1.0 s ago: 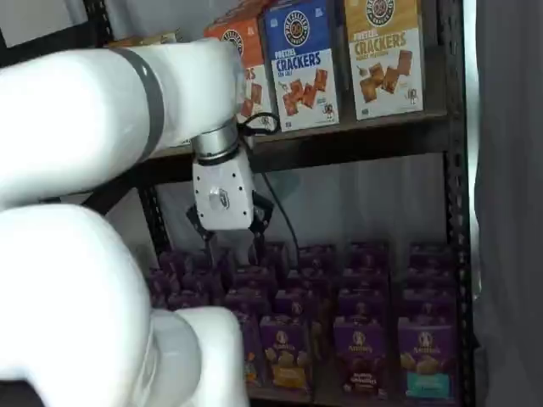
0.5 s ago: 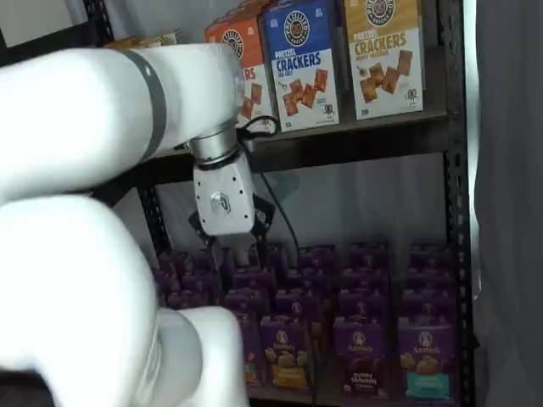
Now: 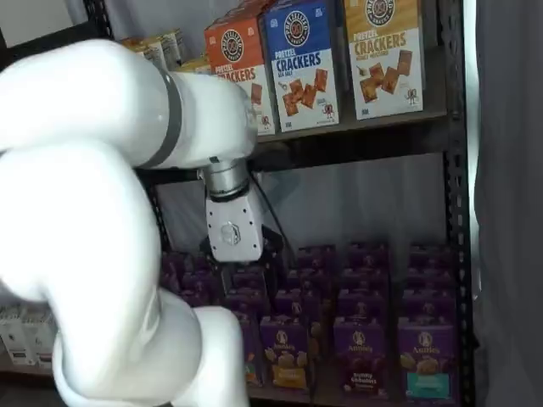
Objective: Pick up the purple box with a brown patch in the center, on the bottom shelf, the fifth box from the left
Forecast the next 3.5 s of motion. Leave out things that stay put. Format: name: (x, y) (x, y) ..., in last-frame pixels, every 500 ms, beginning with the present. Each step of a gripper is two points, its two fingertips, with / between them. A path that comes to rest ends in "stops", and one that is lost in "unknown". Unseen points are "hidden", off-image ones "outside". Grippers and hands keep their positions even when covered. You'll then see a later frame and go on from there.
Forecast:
gripper: (229, 286)/(269, 285) (240, 301)/(278, 300) (254, 314)/(291, 314) (269, 324)/(305, 323) (280, 330)/(315, 330) (290, 329)/(324, 330) (303, 328)/(336, 329) (317, 325)/(349, 326)

